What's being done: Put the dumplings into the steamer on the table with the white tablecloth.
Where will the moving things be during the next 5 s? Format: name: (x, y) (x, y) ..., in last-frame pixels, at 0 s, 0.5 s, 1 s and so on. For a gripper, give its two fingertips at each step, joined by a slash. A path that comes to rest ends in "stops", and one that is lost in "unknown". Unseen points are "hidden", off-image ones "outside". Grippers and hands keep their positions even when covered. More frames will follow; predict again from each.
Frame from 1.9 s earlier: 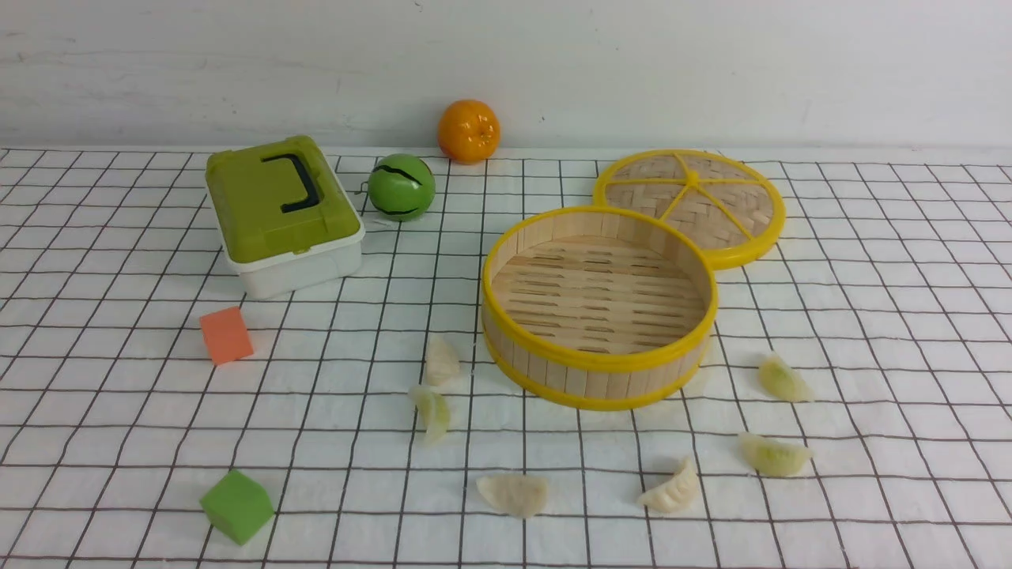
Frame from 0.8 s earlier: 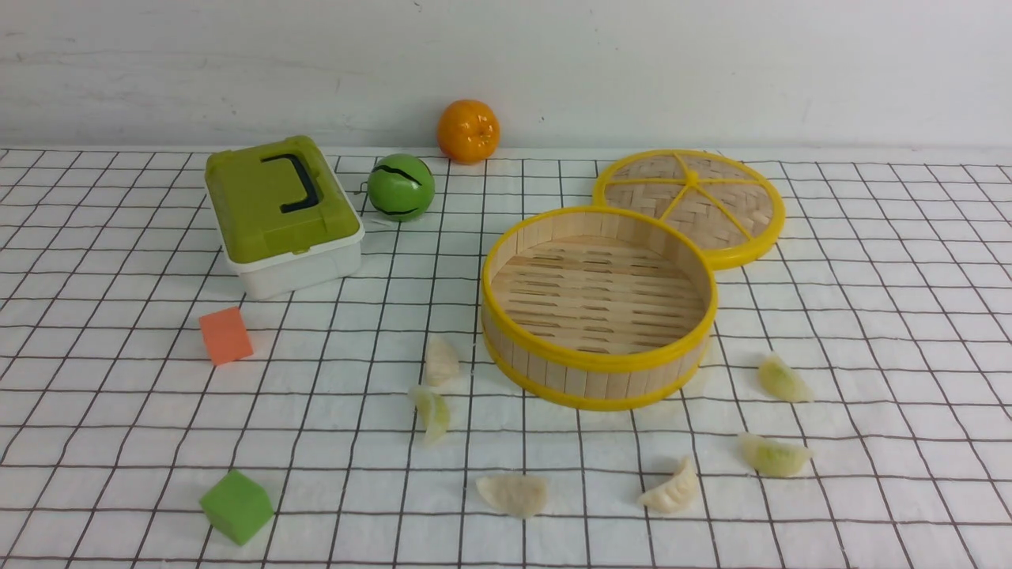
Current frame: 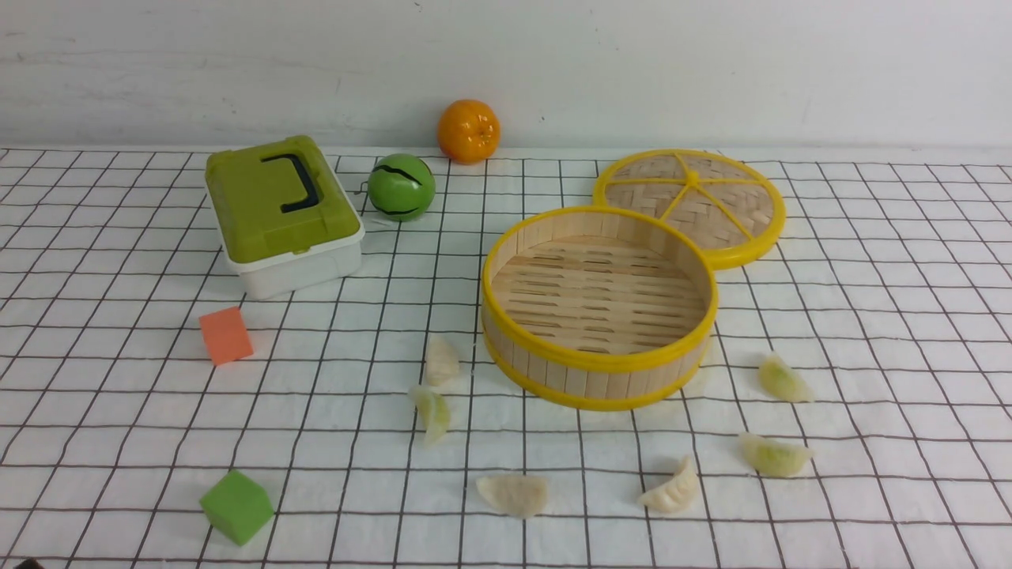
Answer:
white dumpling: (443, 364) (443, 364) (443, 364) (443, 364) (443, 364) (443, 364) (443, 364) (441, 365) (452, 337) (552, 213) hidden
robot's left gripper: outside outside/(45, 540) outside (93, 429)/(93, 429) (323, 459)/(323, 459) (382, 344)/(383, 344) (390, 321)/(449, 322) (419, 358)/(475, 358) (415, 348)/(443, 350) (545, 206)/(576, 211) (552, 282)/(580, 285)
robot's right gripper: outside outside outside outside (984, 336)/(986, 335) (837, 397)/(885, 386) (831, 400)/(882, 388) (901, 310)/(955, 297) (917, 294)/(972, 281) (889, 326)/(941, 319) (970, 288)/outside

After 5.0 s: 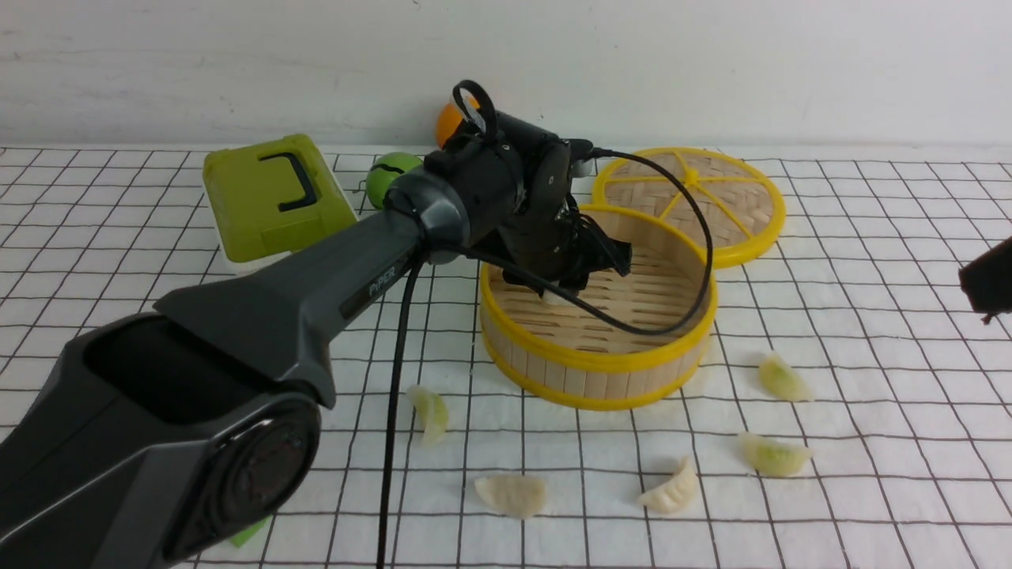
pale green dumpling: (430, 413) (430, 413) (430, 413) (430, 413) (436, 395) (464, 311) (534, 301) (603, 291) (614, 291) stops
robot's left gripper: (552, 282)/(580, 285) (500, 191)/(567, 201) (361, 210)/(428, 224) (378, 370)/(433, 372) (422, 412)/(458, 413) (495, 244)/(522, 243) (626, 234)/(650, 230) (611, 283)/(638, 279) (583, 205)/(626, 208) (434, 231)/(439, 233) (410, 471)/(412, 473)
robot's right gripper: (970, 288)/outside (971, 285)/(1008, 277) (967, 285)/(1002, 277) (963, 284)/(998, 276) (962, 284)/(997, 276) (958, 283)/(992, 276) (955, 283)/(988, 275) (954, 286)/(987, 277) (954, 288)/(986, 279) (943, 285)/(974, 276) (924, 280)/(952, 270)

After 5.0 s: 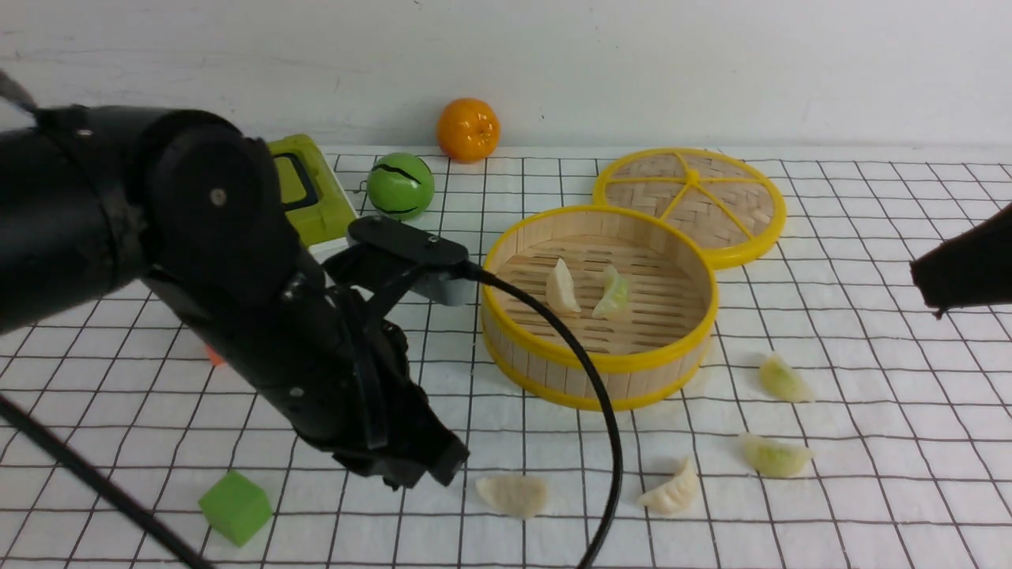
white dumpling: (514, 495) (509, 493) (542, 482) hidden hidden (528, 280) stops
pale green dumpling: (783, 379) (783, 379) (783, 379) (783, 379) (783, 379) (783, 379) (783, 380) (784, 382) (786, 384) (735, 349) (684, 313)
robot's left gripper: (410, 471)/(412, 473) (512, 467)/(555, 527) (522, 498)/(542, 523) (545, 213)/(578, 221) (521, 280)/(550, 285) (467, 213)/(538, 227) (335, 303)/(344, 305) (241, 425)/(241, 425) (255, 441)/(255, 441) (250, 452)/(250, 452) (221, 500)/(221, 500)
robot's right gripper: (924, 280)/(952, 270) (921, 279)/(948, 268) (921, 279)/(948, 268) (921, 279)/(948, 268) (920, 279)/(947, 268) (930, 284)/(957, 269) (883, 329)/(916, 319) (776, 378)/(829, 358) (785, 411)/(802, 406) (766, 240)/(768, 240) (659, 295)/(665, 293)

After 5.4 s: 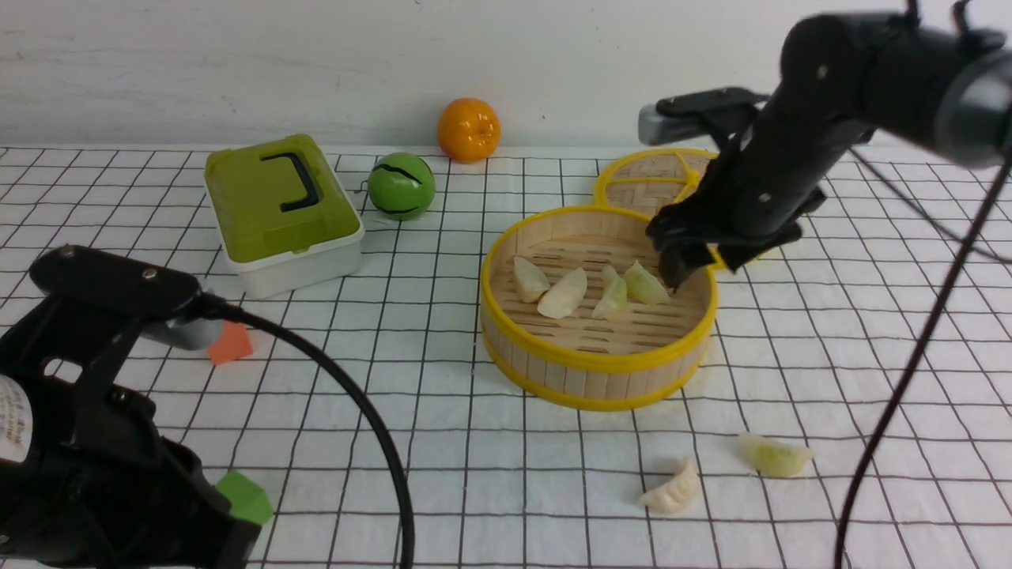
pale green dumpling: (775, 457) (775, 457) (780, 459) (776, 449) (661, 365) (591, 320) (587, 333) stops
white dumpling: (672, 488) (672, 488) (672, 488) (672, 488) (672, 488) (672, 488) (672, 488) (672, 488) (670, 479) (665, 455) hidden
robot's left gripper: (212, 514)/(212, 514) (219, 511)/(220, 512) (244, 526)/(247, 527) (246, 524)/(251, 526) (261, 510)/(266, 512) (257, 521)/(264, 524) (254, 528)/(261, 532) (262, 531)/(271, 536) (296, 548)/(305, 554) stops
robot's right gripper: (668, 278)/(724, 263) (784, 418)/(824, 384) (766, 469)/(803, 441) (782, 472)/(799, 457) (606, 288)/(626, 277) (571, 342)/(596, 328) (612, 272)/(657, 244) (682, 466)/(721, 422) (672, 515)/(680, 458) (673, 531)/(650, 475) (653, 412)/(650, 387)

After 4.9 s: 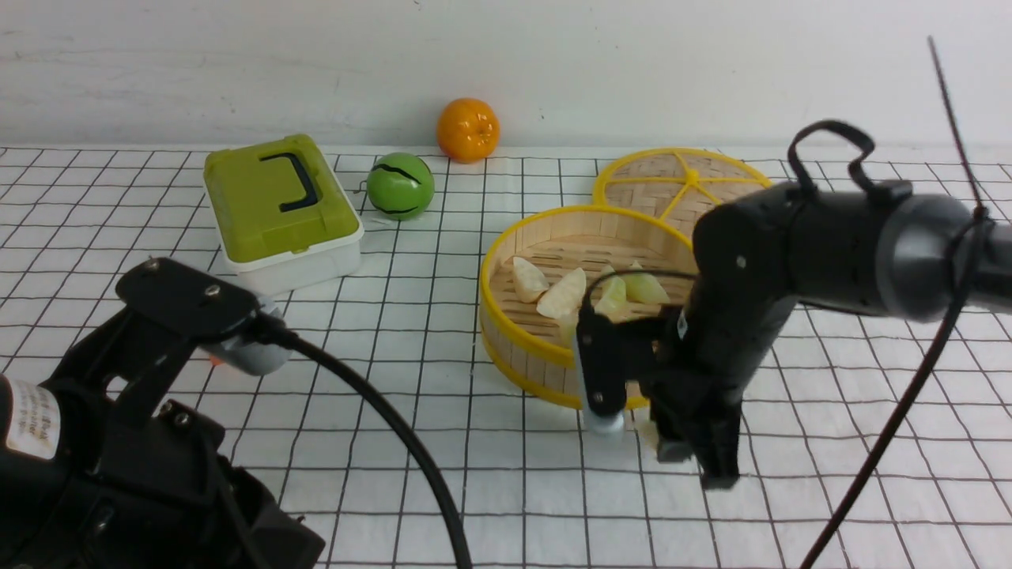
white dumpling: (661, 436) hidden hidden (659, 324) stops
robot's left gripper: (297, 548)/(308, 557) (295, 554)/(306, 562) (286, 567)/outside outside outside outside stops
robot's right gripper: (669, 467)/(662, 442) (611, 313)/(622, 293) (632, 319)/(667, 294) (665, 166)/(672, 164) (805, 145)/(806, 144) (928, 101)/(930, 99) (936, 144)/(937, 143) outside outside outside outside

